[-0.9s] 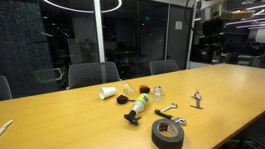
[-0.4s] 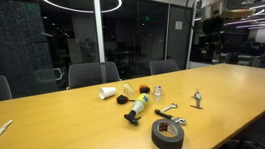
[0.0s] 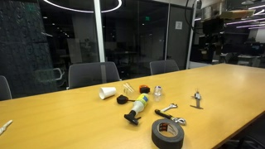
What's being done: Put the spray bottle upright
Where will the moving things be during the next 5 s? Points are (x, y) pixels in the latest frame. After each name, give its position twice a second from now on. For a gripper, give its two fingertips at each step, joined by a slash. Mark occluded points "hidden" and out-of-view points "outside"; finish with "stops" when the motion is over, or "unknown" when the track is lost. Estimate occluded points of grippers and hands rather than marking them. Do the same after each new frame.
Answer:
spray bottle with yellow label: (138, 108) (138, 108) (138, 108) (138, 108) (138, 108) (137, 108) (137, 109) (136, 109) (135, 110) (137, 108) (140, 103)
gripper: (218, 55)/(207, 58) (213, 60)/(197, 61) (180, 69)/(160, 66) (151, 77)/(136, 71) (150, 89)/(138, 84) (145, 95)/(134, 90) (145, 100)/(134, 96) (145, 105)/(133, 102) (144, 107)/(135, 105) (141, 108)/(131, 106) (140, 106)/(129, 102)

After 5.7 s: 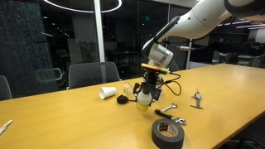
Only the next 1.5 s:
spray bottle with yellow label: (145, 96) (150, 102) (156, 108) (159, 113)
black duct tape roll: (168, 134) (173, 138) (179, 141) (182, 144)
gripper: (150, 106)/(137, 102) (159, 117)/(145, 114) (167, 115)/(151, 116) (169, 108)/(148, 112)

